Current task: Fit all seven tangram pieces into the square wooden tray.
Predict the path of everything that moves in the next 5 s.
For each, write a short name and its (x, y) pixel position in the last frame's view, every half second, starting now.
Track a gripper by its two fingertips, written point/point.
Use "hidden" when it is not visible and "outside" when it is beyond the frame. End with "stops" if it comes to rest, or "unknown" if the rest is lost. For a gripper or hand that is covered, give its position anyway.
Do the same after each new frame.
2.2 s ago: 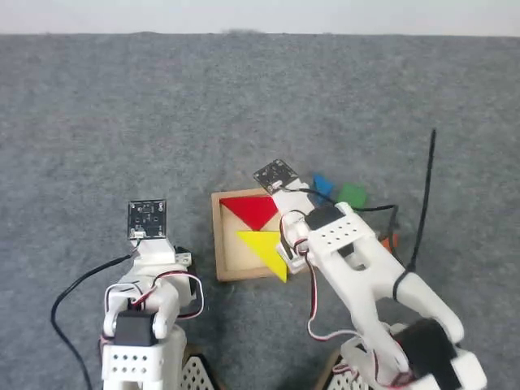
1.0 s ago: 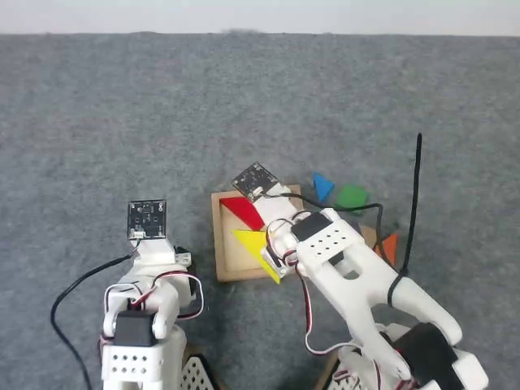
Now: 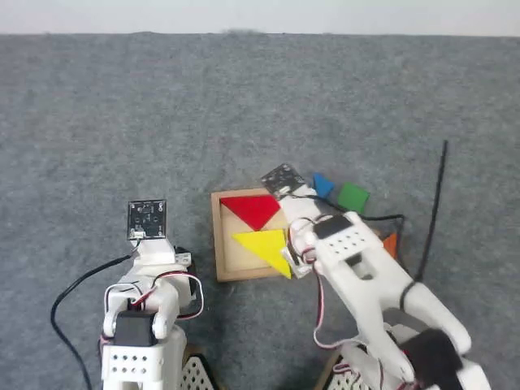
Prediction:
square wooden tray: (260, 232) (249, 225) (249, 225) (249, 225) (249, 225) (274, 224) (283, 225) stops
large red triangle: (256, 210) (250, 201) hidden hidden (250, 201) (270, 201) (279, 202) stops
large yellow triangle: (267, 248) (253, 241) (242, 235) (228, 225) (225, 223) (251, 226) (258, 230) stops
purple triangle: hidden (351, 236) (351, 236) (351, 236) (351, 236) hidden (353, 243) (353, 243) stops
right gripper: (301, 248)/(308, 244) (272, 243)/(279, 238) (261, 235)/(267, 230) (247, 227)/(253, 222) (245, 222)/(252, 218) (289, 221)/(296, 218) (331, 208)/(338, 206) (355, 203)/(365, 201) (362, 224)/(375, 223) (366, 226)/(379, 225) (370, 227)/(384, 227)

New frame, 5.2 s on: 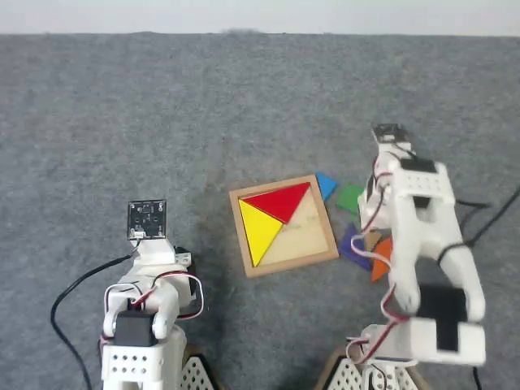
orange parallelogram: (383, 258) (383, 258) (383, 258) (384, 259) (384, 261) (384, 261) (374, 292) (372, 301) (373, 303) (376, 304) (384, 303)
right gripper: (372, 227)/(386, 227) (376, 236)/(387, 237) (387, 223)/(397, 225) (389, 229)/(399, 231) (384, 240)/(394, 241) (380, 244)/(390, 245) (367, 228)/(377, 228) (367, 265)/(376, 263) (368, 280)/(379, 275) (372, 284)/(382, 278) (383, 278)/(394, 272)

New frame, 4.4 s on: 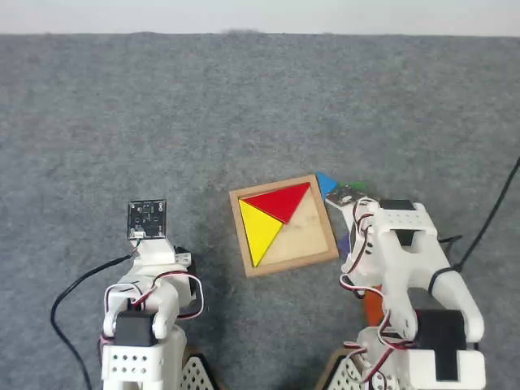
orange parallelogram: (375, 304) (383, 304) (388, 300) (390, 298) (395, 296) (402, 292) (412, 289) (415, 288) (415, 290) (413, 290) (404, 292)
right gripper: (370, 284)/(380, 278) (379, 284)/(390, 277) (398, 257)/(409, 253) (395, 270)/(407, 264) (389, 288)/(401, 281) (406, 274)/(418, 269) (447, 257)/(461, 256) (435, 258)/(452, 260) (411, 275)/(431, 276) (409, 279)/(430, 279) (404, 280)/(423, 280)

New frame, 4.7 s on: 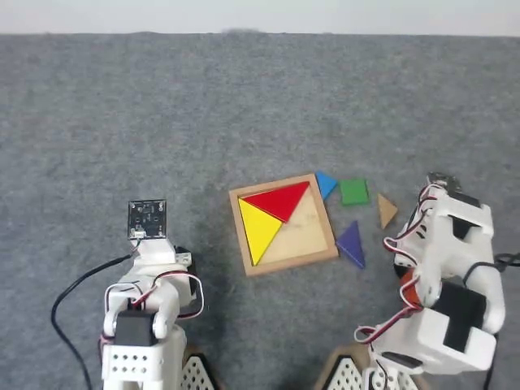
orange parallelogram: (412, 290) (399, 293) (386, 297) (382, 300) (385, 286) (391, 249) (319, 230) (287, 221) (283, 218) (282, 216) (298, 218)
right gripper: (411, 277)/(431, 277) (399, 283)/(418, 283) (386, 288)/(404, 288) (381, 291)/(392, 292) (384, 273)/(393, 274) (390, 233)/(399, 236) (315, 210)/(324, 208) (279, 212)/(288, 209) (278, 207)/(286, 205) (278, 204)/(286, 201) (289, 201)/(301, 197)

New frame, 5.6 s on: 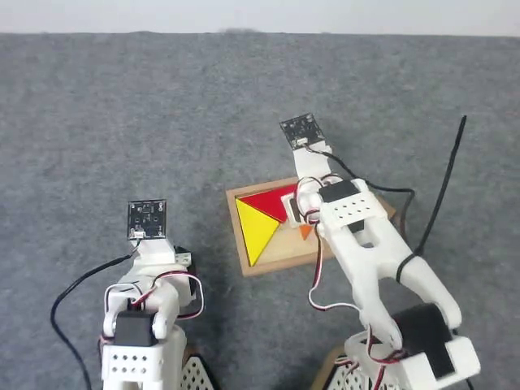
small tan triangle: (385, 211) (385, 211) (385, 211) (385, 211) (383, 215) (381, 219) (376, 224) (369, 229) hidden (314, 210) hidden
right gripper: (301, 208)/(316, 204) (331, 203)/(347, 202) (360, 198)/(378, 199) (389, 193)/(409, 197) (382, 203)/(401, 205) (375, 213)/(394, 213) (369, 221)/(385, 220) (362, 226)/(373, 223) (351, 211)/(361, 208) (323, 205)/(332, 202) (296, 214)/(305, 210)

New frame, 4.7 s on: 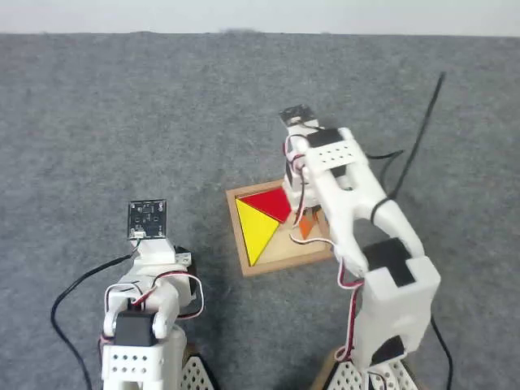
small tan triangle: (314, 210) hidden hidden hidden hidden hidden hidden (295, 215) stops
right gripper: (307, 208)/(316, 205) (289, 217)/(298, 213) (274, 225)/(282, 220) (263, 223)/(273, 217) (273, 221)/(283, 216) (288, 218)/(296, 214) (293, 214)/(301, 210) (308, 214)/(316, 211) (307, 209)/(316, 206) (321, 198)/(331, 196) (343, 197)/(359, 195)

